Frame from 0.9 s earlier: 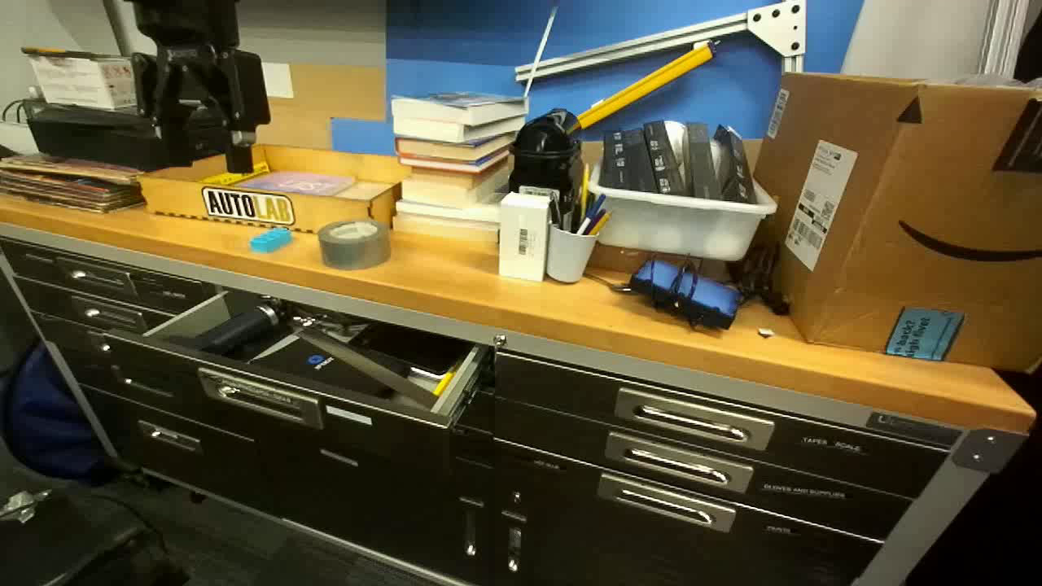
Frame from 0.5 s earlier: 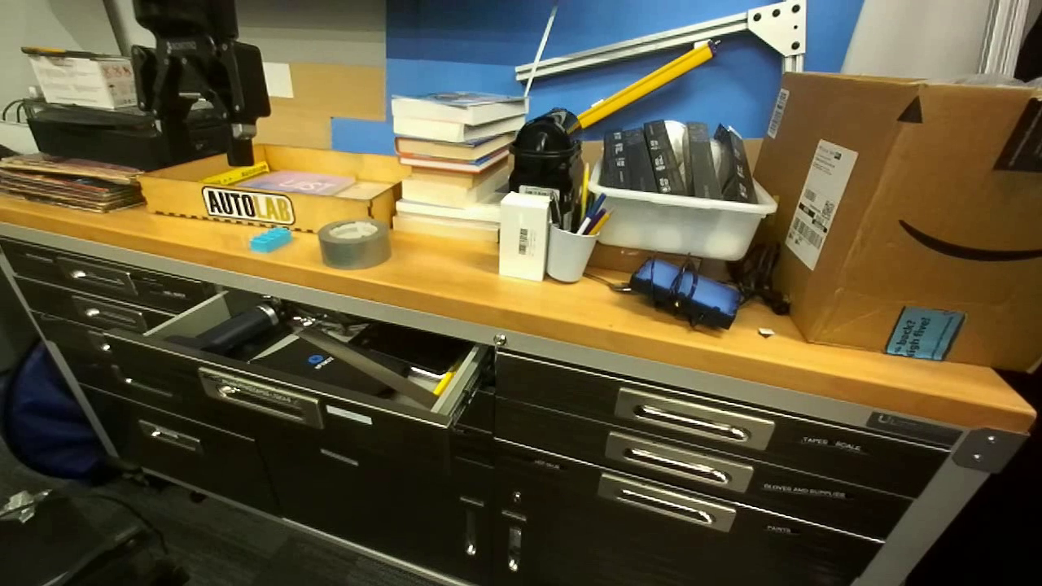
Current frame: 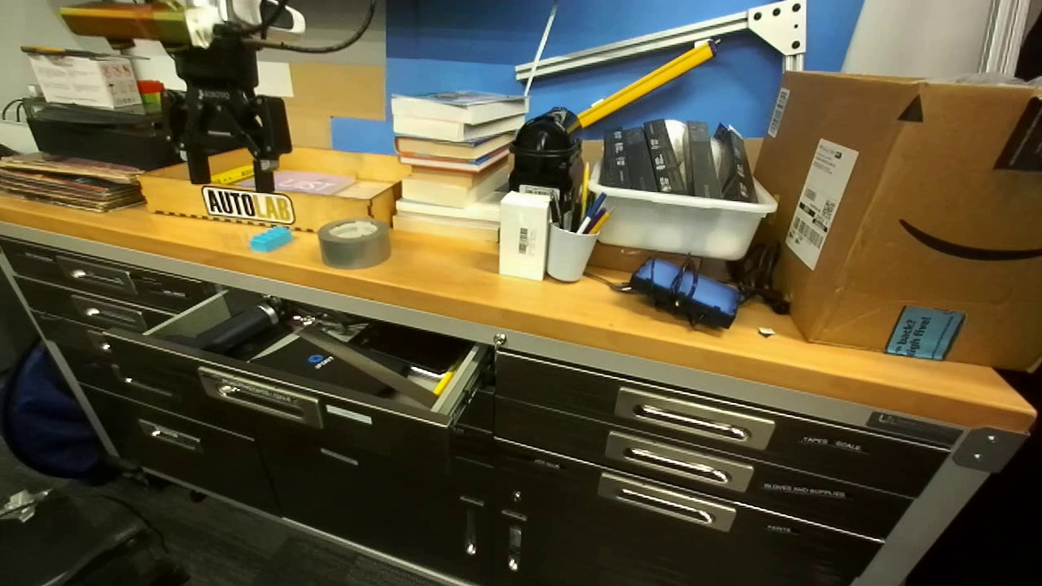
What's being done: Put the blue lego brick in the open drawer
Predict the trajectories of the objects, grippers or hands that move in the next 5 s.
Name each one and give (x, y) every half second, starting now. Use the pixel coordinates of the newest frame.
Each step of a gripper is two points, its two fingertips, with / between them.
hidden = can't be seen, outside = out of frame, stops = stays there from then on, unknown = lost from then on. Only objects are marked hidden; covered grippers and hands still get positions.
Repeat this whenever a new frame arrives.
blue lego brick: (270, 239) (277, 238) (284, 237) (290, 236) (290, 236) (291, 237) (272, 244) (283, 278) (303, 332) hidden hidden
gripper: (267, 193)/(207, 187) (242, 228)/(183, 221) (274, 232)/(226, 226) (299, 226)/(254, 221) (308, 233)/(267, 229) (302, 245)/(285, 243) (280, 252)/(263, 250) (279, 282)/(263, 278) (309, 326)/(285, 317) (298, 384)/(249, 361) (301, 429)/(253, 402)

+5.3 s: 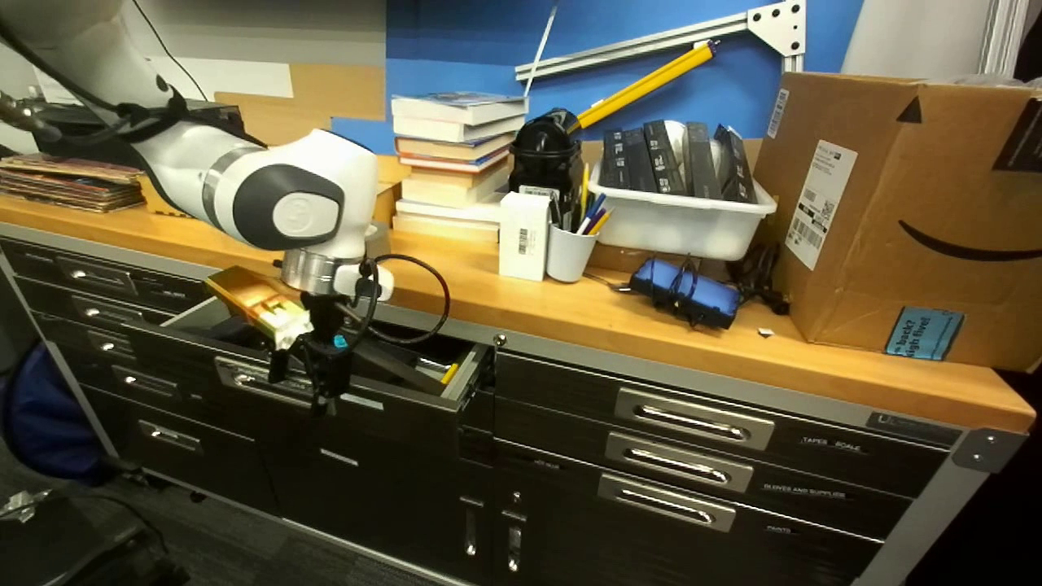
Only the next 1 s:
black drawer with metal handle: (311, 363) (329, 354) (344, 347)
gripper: (317, 416)/(278, 386) (357, 386)/(332, 355) (378, 377)/(361, 346)

